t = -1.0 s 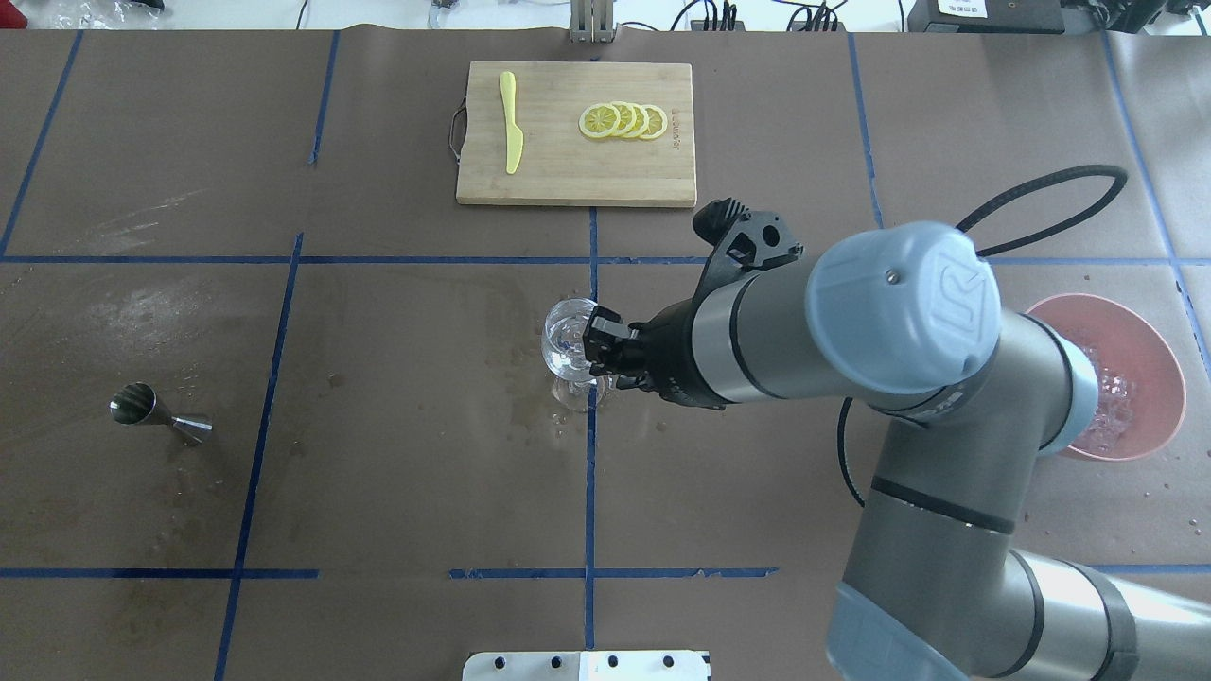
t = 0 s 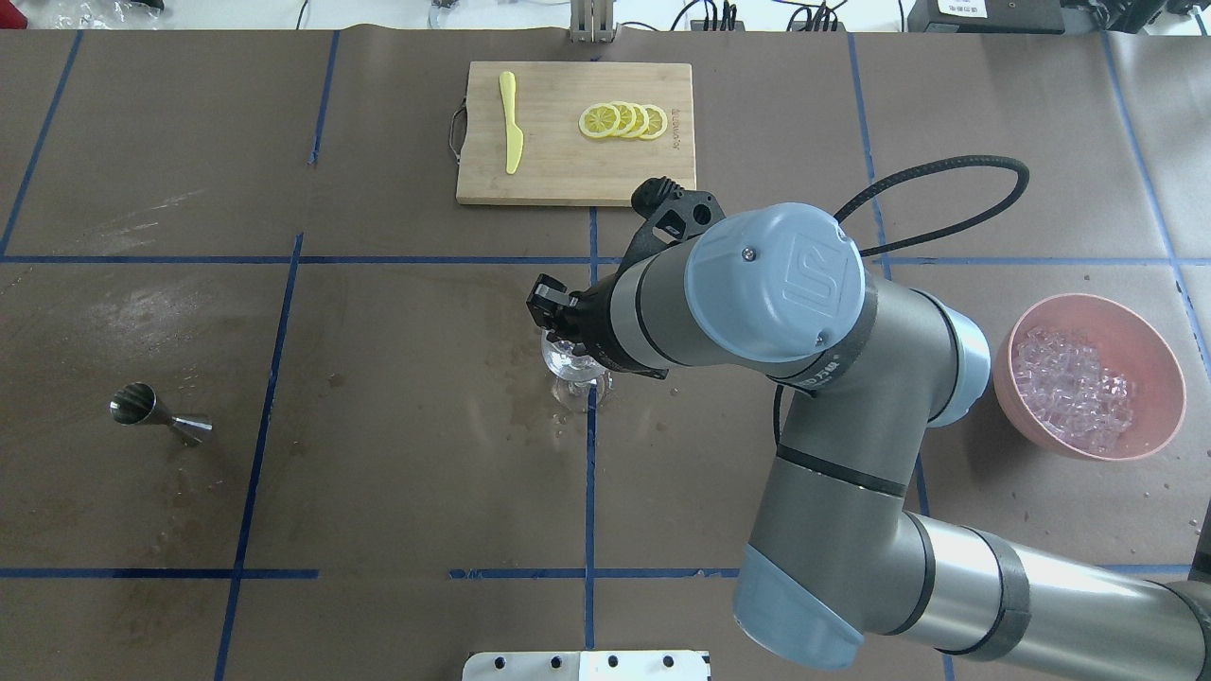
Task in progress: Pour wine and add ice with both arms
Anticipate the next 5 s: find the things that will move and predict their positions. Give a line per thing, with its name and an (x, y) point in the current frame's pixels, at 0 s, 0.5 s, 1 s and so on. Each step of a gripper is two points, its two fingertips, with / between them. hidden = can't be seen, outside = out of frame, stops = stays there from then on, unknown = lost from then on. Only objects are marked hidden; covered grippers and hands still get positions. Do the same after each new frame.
robot's right gripper: (560, 329)/(580, 341) (548, 310)/(611, 346) (674, 256)/(750, 295) (949, 198)/(1027, 216) (1209, 205)/outside outside outside outside outside outside outside

